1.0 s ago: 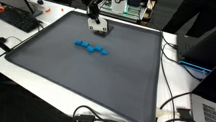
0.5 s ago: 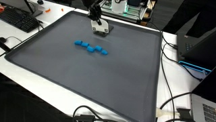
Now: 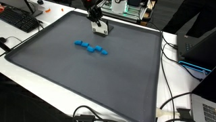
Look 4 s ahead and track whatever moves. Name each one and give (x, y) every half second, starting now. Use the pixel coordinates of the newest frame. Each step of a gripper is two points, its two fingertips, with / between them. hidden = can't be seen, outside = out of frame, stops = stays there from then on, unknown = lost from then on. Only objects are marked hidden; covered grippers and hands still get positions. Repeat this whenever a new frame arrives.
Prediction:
gripper: (101, 26)/(100, 26) (100, 26)/(100, 27) (100, 27)/(100, 27) (100, 26)/(100, 27) (101, 23)/(96, 27) (98, 13)/(93, 20) (91, 0)/(89, 6) outside/(91, 1) outside/(96, 3)

